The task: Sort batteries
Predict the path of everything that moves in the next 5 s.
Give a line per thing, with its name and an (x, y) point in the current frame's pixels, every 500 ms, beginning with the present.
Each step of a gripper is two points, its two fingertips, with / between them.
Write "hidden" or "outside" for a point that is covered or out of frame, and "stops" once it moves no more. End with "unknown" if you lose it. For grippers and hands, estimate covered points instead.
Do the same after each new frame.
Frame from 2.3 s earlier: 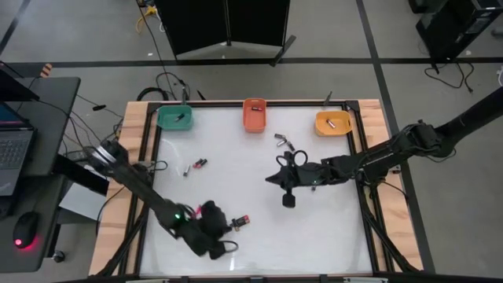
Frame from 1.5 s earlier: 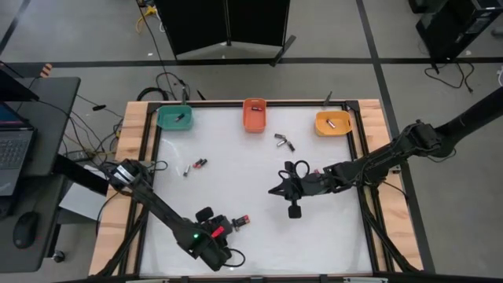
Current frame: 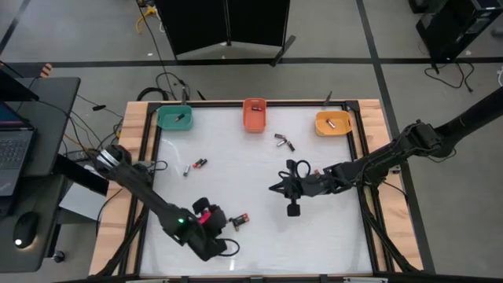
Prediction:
silver battery: (228, 221) (240, 197) (253, 172) (257, 167) (262, 161) (275, 147) (287, 133) (300, 119) hidden hidden hidden
black and copper battery: (235, 225) (235, 224) (236, 224) (241, 222) (248, 219) (259, 214) (271, 209) (283, 204) (297, 197) (311, 189) (313, 189)
black and pink battery: (241, 217) (238, 210) (235, 203) (230, 190) (224, 178) (218, 166) (213, 154) (207, 141) (204, 134) (201, 127) (199, 121)
black and copper battery: (243, 221) (241, 216) (239, 211) (234, 202) (229, 191) hidden hidden hidden hidden (203, 131) (200, 125)
robot's left gripper: (224, 221)/(225, 224) (242, 201)/(243, 203) (253, 175)/(253, 177) (257, 164)/(257, 166) (263, 161)/(263, 163) (269, 162)/(269, 164) (267, 154)/(268, 163) stops
robot's right gripper: (270, 189)/(270, 189) (273, 186)/(273, 186) (269, 178)/(269, 175) (264, 164)/(265, 156) (263, 165)/(263, 156) (263, 163)/(263, 160) (265, 156)/(265, 153) (299, 119)/(300, 117) (319, 117)/(321, 116) (321, 121)/(323, 120) (319, 121)/(324, 119)

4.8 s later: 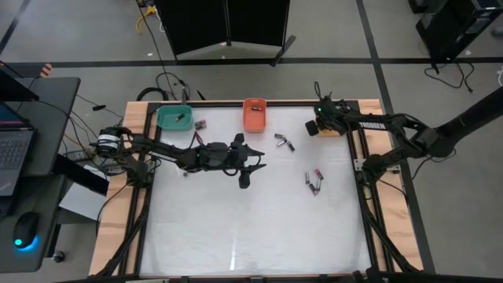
black and pink battery: (319, 174) (324, 171) (330, 169) hidden hidden (349, 160) (349, 160) hidden hidden hidden hidden
black and copper battery: (291, 146) (291, 146) (291, 146) (291, 146) (291, 146) hidden hidden (280, 150) (268, 156) stops
robot's left gripper: (264, 154)/(266, 164) (264, 154)/(266, 165) (263, 155)/(265, 166) (262, 157)/(263, 167) (260, 157)/(262, 168) (260, 158)/(261, 168) (259, 155)/(261, 165) (260, 151)/(263, 161) (254, 154)/(253, 161) (263, 152)/(261, 162) (266, 152)/(265, 163)
robot's right gripper: (320, 121)/(323, 120) (320, 119)/(324, 116) (311, 137)/(312, 136) (304, 163)/(306, 161) (293, 154)/(297, 151) (289, 150)/(293, 147) (290, 149)/(292, 148) (287, 151)/(289, 149) (270, 158)/(270, 156) stops

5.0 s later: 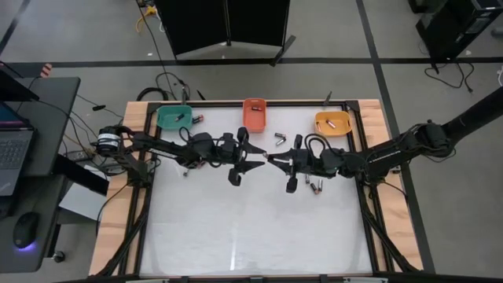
black and copper battery: (267, 156) (268, 158) (268, 158) (265, 156) (250, 145) (231, 134) hidden hidden hidden hidden hidden
robot's left gripper: (266, 152)/(265, 163) (271, 153)/(269, 164) (273, 157)/(271, 163) (271, 156)/(270, 160) (261, 148)/(260, 151) (214, 126)/(215, 129) (190, 117)/(191, 119) (180, 113)/(182, 115) (175, 115)/(177, 117) stops
robot's right gripper: (268, 160)/(269, 157) (268, 159)/(269, 156) (268, 161)/(269, 157) (268, 161)/(270, 153) (269, 156)/(273, 145) (271, 155)/(275, 147) (274, 154)/(275, 153) stops

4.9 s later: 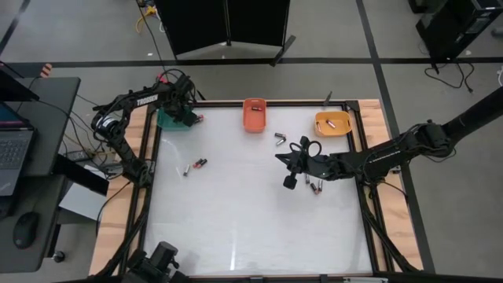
robot's left gripper: (175, 116)/(179, 118) (172, 106)/(175, 109) (195, 114)/(197, 116) (205, 153)/(207, 155) (196, 161)/(198, 163) (196, 160)/(199, 164) (196, 159)/(199, 163) (195, 158)/(199, 162) (194, 159)/(198, 163) (194, 161)/(197, 165) (191, 155)/(192, 157)

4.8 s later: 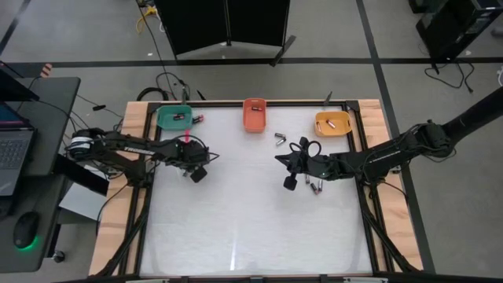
black and pink battery: hidden hidden (261, 148) (263, 148) (264, 145) (259, 130) hidden hidden hidden hidden (250, 122)
robot's left gripper: (192, 160)/(193, 162) (204, 147)/(205, 148) (251, 144)/(251, 146) (264, 147)/(264, 149) (265, 149)/(265, 151) (254, 127)/(255, 129) (254, 116)/(254, 118) (251, 120)/(251, 122) (250, 117)/(251, 120) (257, 110)/(257, 111) (255, 116)/(255, 116)
robot's right gripper: (276, 158)/(276, 157) (276, 158)/(276, 157) (269, 159)/(270, 158) (265, 151)/(266, 149) (265, 154)/(268, 146) (269, 148)/(272, 144) (275, 148)/(275, 148) (277, 150)/(277, 149) (277, 150)/(277, 150) (278, 151)/(278, 150) (271, 156)/(272, 155)

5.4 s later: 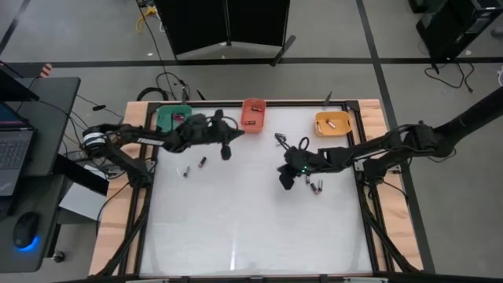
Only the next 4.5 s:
silver battery: (307, 178) hidden hidden hidden hidden hidden hidden hidden hidden (328, 127)
robot's left gripper: (244, 132)/(244, 132) (240, 135)/(240, 135) (240, 135)/(240, 135) (239, 137)/(239, 137) (239, 137)/(239, 137) (238, 137)/(238, 137) (238, 137)/(239, 137) (239, 141)/(239, 141) (240, 146)/(240, 146) (239, 147)/(240, 147)
robot's right gripper: (277, 170)/(278, 170) (304, 181)/(305, 180) (307, 177)/(312, 174) (305, 178)/(313, 174) (304, 175)/(305, 174) (312, 139)/(314, 138) (327, 124)/(329, 123) (325, 126)/(327, 125) (326, 125)/(332, 122) (287, 129)/(291, 123)

